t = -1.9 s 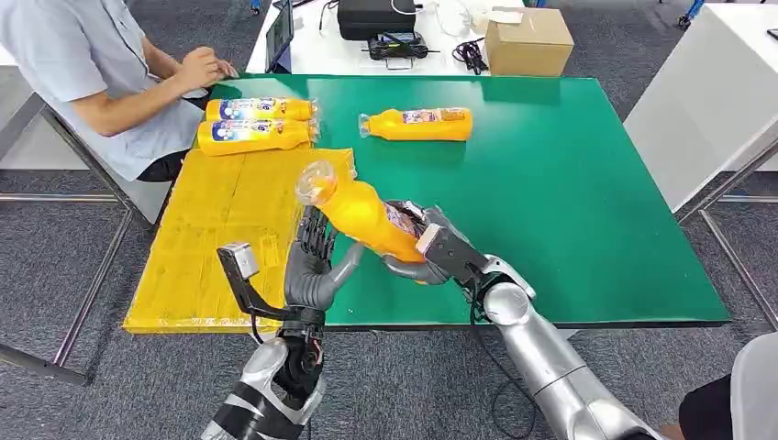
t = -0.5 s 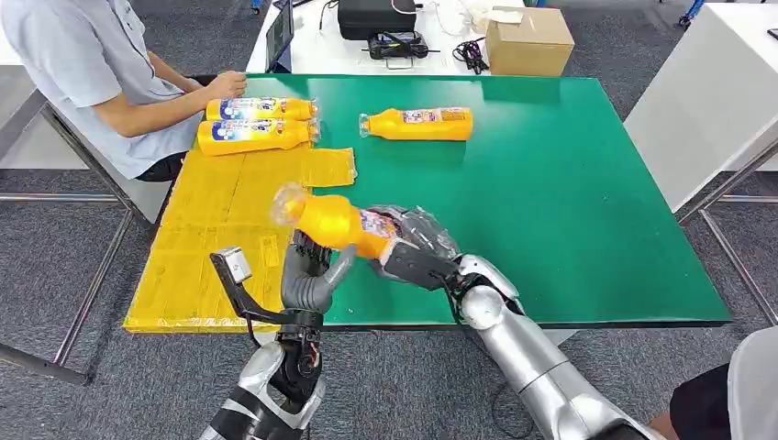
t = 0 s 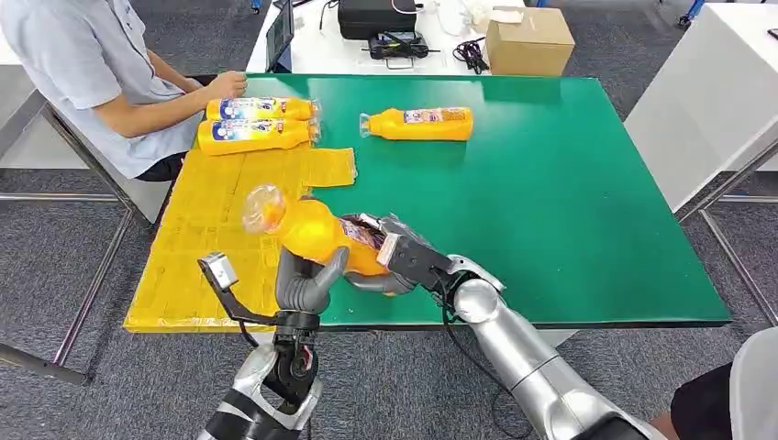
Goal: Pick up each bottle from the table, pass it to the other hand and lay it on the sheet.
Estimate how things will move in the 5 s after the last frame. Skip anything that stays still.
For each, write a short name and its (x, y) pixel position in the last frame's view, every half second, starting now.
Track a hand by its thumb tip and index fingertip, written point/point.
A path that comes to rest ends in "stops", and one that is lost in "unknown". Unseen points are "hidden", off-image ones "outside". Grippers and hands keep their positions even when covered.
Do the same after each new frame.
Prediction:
orange juice bottle: (326, 239) (320, 239) (320, 241) (320, 241) (303, 237) (271, 234) (251, 227) (261, 230) (278, 252) (274, 259) (269, 259)
left robot hand: (344, 249)/(310, 196) (340, 248)/(305, 193) (338, 243)/(303, 201) (339, 243)/(303, 203) (325, 237)/(285, 208) (299, 231)/(247, 216) (278, 229)/(235, 208) (281, 242)/(273, 200) (298, 263)/(306, 227) stops
right robot hand: (346, 276)/(346, 216) (340, 276)/(338, 216) (340, 275)/(339, 215) (344, 284)/(345, 202) (354, 277)/(353, 188) (372, 281)/(381, 196) (385, 286)/(400, 204) (383, 287)/(400, 205) (374, 285)/(390, 203) stops
human hand with red bracelet: outside outside outside outside outside outside outside (740, 90)/(725, 114) (703, 124)/(691, 144) (681, 139)/(670, 158) (687, 131)/(676, 151)

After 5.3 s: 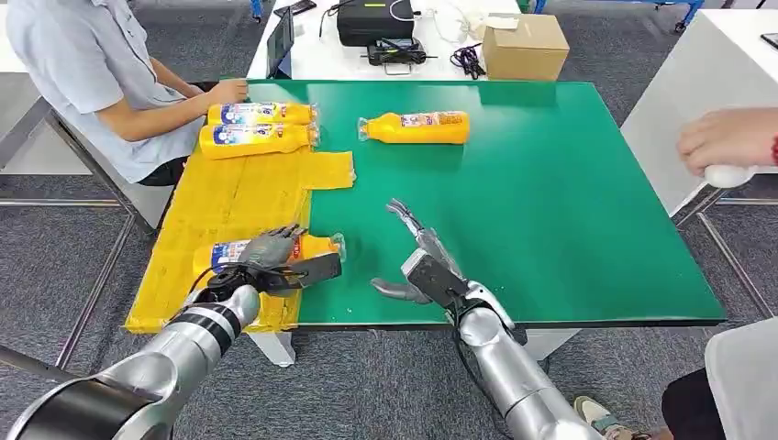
orange juice bottle: (266, 259) (265, 260) (264, 261) (264, 261) (264, 261) (264, 261) (264, 261) (261, 243) (250, 168) (252, 162) (252, 162)
orange juice bottle: (416, 128) (417, 126) (418, 124) (418, 124) (424, 128) (436, 181) (444, 274) stops
left robot hand: (295, 265)/(305, 227) (298, 266)/(306, 225) (309, 267)/(320, 221) (315, 258)/(313, 205) (317, 263)/(286, 206) (309, 280)/(248, 228) (301, 285)/(239, 238) (311, 280)/(250, 234) (318, 281)/(259, 231) (333, 292)/(285, 246) (332, 294)/(281, 247)
right robot hand: (372, 281)/(388, 202) (378, 286)/(395, 208) (381, 284)/(399, 208) (396, 282)/(423, 209) (429, 281)/(471, 221) (460, 287)/(517, 239) (449, 297)/(505, 239) (433, 292)/(480, 223) (426, 278)/(461, 211) (430, 280)/(459, 229) (441, 281)/(474, 235)
seated person's right hand: (241, 80)/(248, 86) (241, 80)/(249, 85) (239, 78)/(247, 83) (300, 93)/(314, 94) (359, 116)/(377, 111) (397, 177)/(404, 178) (394, 253)/(379, 278) (335, 213)/(332, 244) (297, 144)/(294, 161) (260, 79)/(275, 72) (244, 81)/(254, 82)
human hand with red bracelet: (690, 126)/(680, 146) (771, 105)/(760, 124) outside outside outside outside outside outside outside outside outside

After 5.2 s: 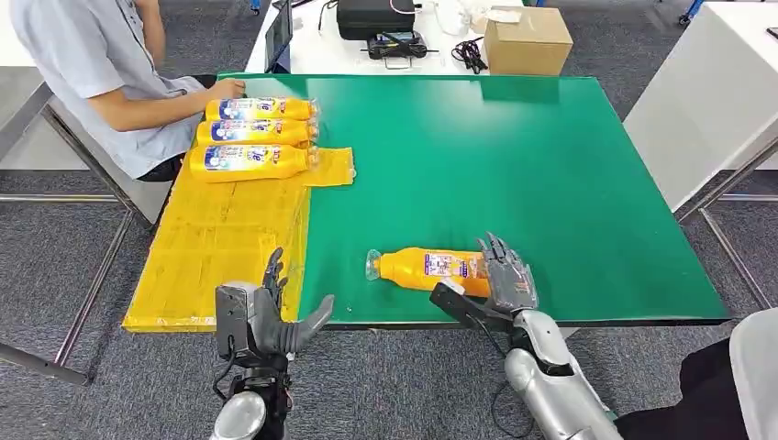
orange juice bottle: (445, 270) (445, 270) (445, 248) (438, 244) (410, 240) (375, 241) (342, 247) (316, 252) (306, 251) (295, 244) (281, 237)
left robot hand: (332, 295)/(280, 248) (332, 295)/(280, 248) (339, 289)/(289, 240) (342, 285)/(294, 238) (339, 281)/(301, 239) (345, 283)/(314, 237) (338, 272)/(304, 231) (324, 257)/(290, 220) (313, 247)/(282, 214) (310, 242)/(269, 213) (308, 238)/(253, 213)
right robot hand: (445, 282)/(480, 238) (447, 283)/(481, 238) (459, 268)/(478, 236) (459, 277)/(469, 237) (430, 288)/(440, 237) (403, 290)/(411, 233) (376, 296)/(382, 239) (354, 300)/(359, 241) (345, 300)/(351, 241) (361, 294)/(376, 234) (383, 288)/(408, 225)

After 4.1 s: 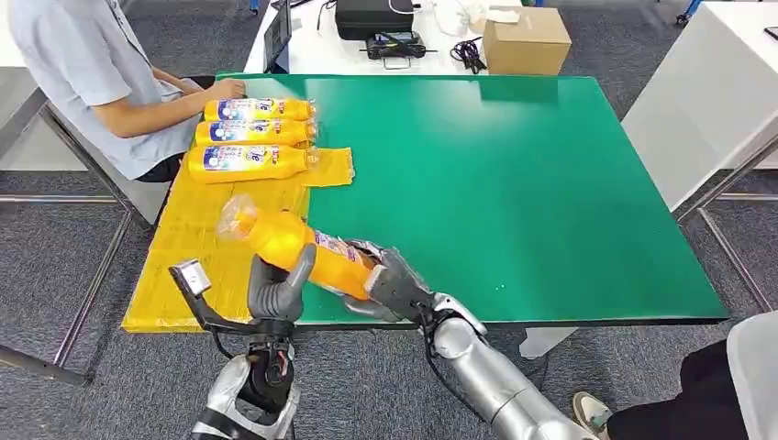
orange juice bottle: (305, 250) (292, 243) (279, 235) (255, 232) (225, 232) (216, 255) stops
left robot hand: (311, 246)/(281, 213) (309, 241)/(266, 213) (307, 237)/(250, 213) (286, 238)/(252, 209) (253, 242)/(264, 202) (248, 266)/(259, 227) (254, 259)/(265, 218) (254, 258)/(265, 216) (254, 258)/(265, 214) (258, 257)/(266, 210) (267, 259)/(277, 211)
right robot hand: (344, 299)/(350, 241) (366, 293)/(383, 232) (388, 287)/(415, 223) (396, 284)/(428, 220) (396, 282)/(429, 220) (391, 287)/(423, 225) stops
human hand with red bracelet: outside outside (763, 63)/(742, 96) (726, 83)/(708, 112) (664, 115)/(653, 137) (661, 140)/(653, 160) (672, 148)/(665, 169) (708, 126)/(696, 149) (743, 104)/(727, 128) outside outside

